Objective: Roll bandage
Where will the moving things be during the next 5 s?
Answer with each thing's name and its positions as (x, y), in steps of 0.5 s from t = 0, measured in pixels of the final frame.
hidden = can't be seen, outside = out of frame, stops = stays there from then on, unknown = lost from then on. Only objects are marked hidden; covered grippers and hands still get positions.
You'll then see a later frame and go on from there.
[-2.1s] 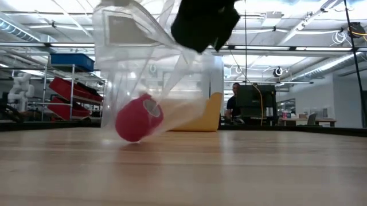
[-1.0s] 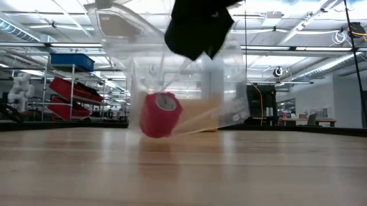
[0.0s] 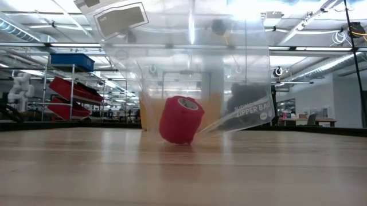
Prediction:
clear plastic zipper bag: (179, 57) (166, 56) (163, 37) (154, 32) (145, 27) (118, 19) (96, 7) (89, 6) hidden hidden hidden
red bandage roll: (181, 120) (170, 120) (163, 95) (159, 88) (154, 81) (104, 72) (85, 55) (84, 50) hidden hidden hidden

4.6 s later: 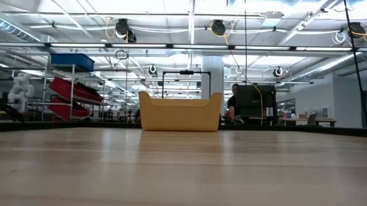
clear plastic zipper bag: hidden hidden hidden hidden hidden (52, 0) (67, 0) (54, 0) (45, 0) (72, 0) (98, 0)
red bandage roll: hidden hidden hidden hidden hidden (6, 1) hidden hidden (3, 5) (20, 17) (37, 29)

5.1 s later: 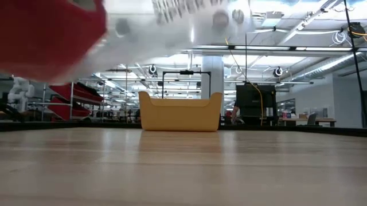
clear plastic zipper bag: (103, 0) (95, 0) (86, 0) (92, 0) hidden hidden hidden (214, 15) (197, 34) (195, 33) (192, 31)
red bandage roll: (40, 31) (36, 30) (49, 31) (68, 33) hidden hidden hidden (209, 39) (160, 87) (157, 88) (150, 88)
dark green bandage roll: hidden hidden hidden hidden hidden hidden hidden hidden (224, 60) (219, 64) (213, 67)

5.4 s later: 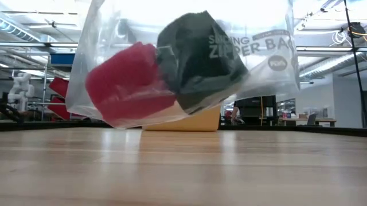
clear plastic zipper bag: (186, 31) (227, 49) (232, 49) (237, 49) (241, 49) (240, 48) (241, 47) (246, 49) stops
red bandage roll: (131, 85) (192, 114) (206, 114) (219, 114) (230, 114) (225, 113) (226, 112) (236, 114) stops
dark green bandage roll: (201, 62) (281, 79) (291, 78) (301, 77) (309, 76) (306, 76) (307, 76) (315, 77) stops

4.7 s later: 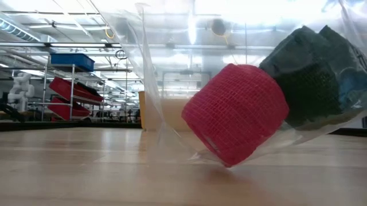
clear plastic zipper bag: (245, 49) (245, 49) (245, 49) (242, 52) (235, 60) (230, 66) (231, 66) (223, 66) (209, 66) (206, 66) (181, 63)
red bandage roll: (235, 114) (235, 115) (234, 115) (214, 114) (164, 113) (132, 112) (133, 113) (122, 112) (104, 113) (108, 113) (92, 105)
dark green bandage roll: (314, 78) (313, 79) (313, 80) (291, 87) (236, 107) (202, 121) (206, 122) (205, 120) (201, 121) (205, 121) (209, 116)

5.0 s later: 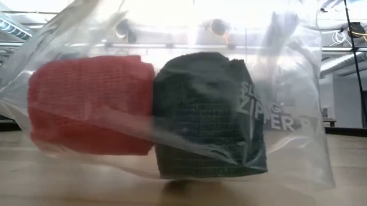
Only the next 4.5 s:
clear plastic zipper bag: (181, 63) (166, 63) (145, 46) (132, 38) (130, 37) (139, 45) (133, 42) (124, 39) (114, 37) (112, 37)
red bandage roll: (92, 105) (93, 105) (64, 81) (50, 71) (46, 71) (52, 79) (45, 75) (35, 70) (26, 68) (25, 66)
dark green bandage roll: (209, 116) (216, 117) (160, 101) (137, 92) (128, 92) (128, 102) (123, 97) (116, 90) (104, 89) (103, 88)

